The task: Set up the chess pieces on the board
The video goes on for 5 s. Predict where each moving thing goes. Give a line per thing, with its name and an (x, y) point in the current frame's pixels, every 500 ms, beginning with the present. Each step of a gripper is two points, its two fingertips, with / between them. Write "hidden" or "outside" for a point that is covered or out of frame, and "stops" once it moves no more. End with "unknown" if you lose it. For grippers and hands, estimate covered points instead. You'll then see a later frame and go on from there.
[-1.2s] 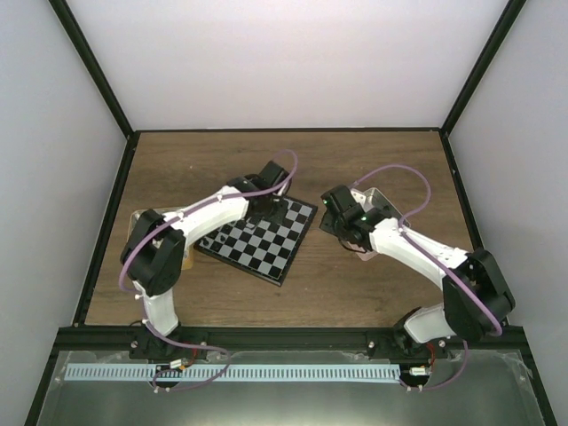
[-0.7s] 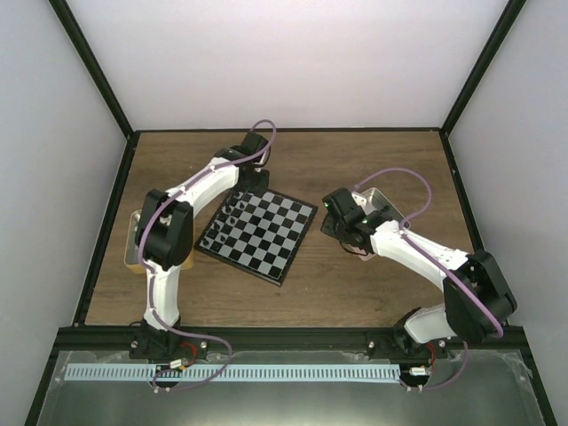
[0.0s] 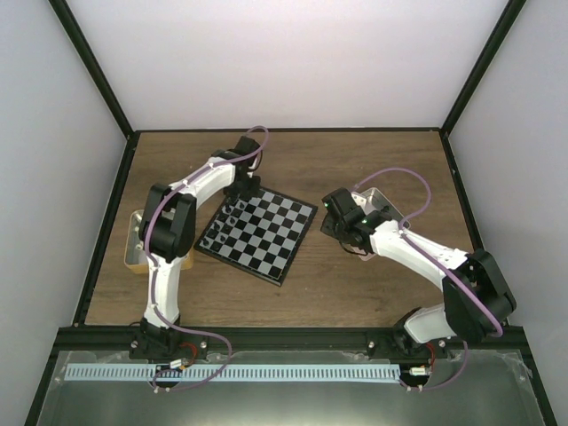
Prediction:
left gripper: (252, 198)/(243, 196) (251, 196)/(242, 194) (241, 182)/(237, 188) (240, 186)/(236, 193) (240, 191)/(235, 197) (240, 193)/(234, 200) (240, 195)/(234, 201) (240, 196)/(233, 202) (261, 214)/(254, 220) (276, 237)/(268, 242) (281, 241)/(273, 244)
right gripper: (323, 230)/(328, 233) (334, 221)/(339, 226) (369, 211)/(375, 217) (368, 208)/(374, 215) (367, 206)/(373, 213) (350, 210)/(355, 217) (305, 223)/(308, 231) (280, 229)/(283, 237) (295, 224)/(299, 232) (317, 225)/(322, 231) (323, 226)/(328, 231)

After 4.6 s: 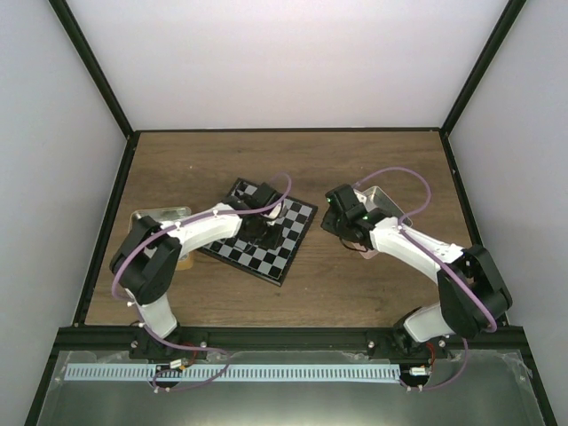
left gripper: (279, 243)/(271, 248) (282, 240)/(274, 243) (284, 238)/(276, 242) (287, 234)/(278, 236) (271, 196)/(262, 197) (266, 192)/(257, 192) (261, 194)/(252, 193) (255, 173)/(250, 181) (248, 151)/(248, 168) (192, 176)/(163, 181) (140, 197)/(104, 201)
right gripper: (323, 226)/(328, 231) (323, 226)/(328, 231) (323, 226)/(328, 231) (325, 226)/(330, 231) (326, 229)/(331, 233) (325, 229)/(330, 233) (325, 229)/(330, 233) (332, 222)/(338, 228) (339, 215)/(346, 223) (385, 200)/(414, 213) (417, 199)/(453, 214)

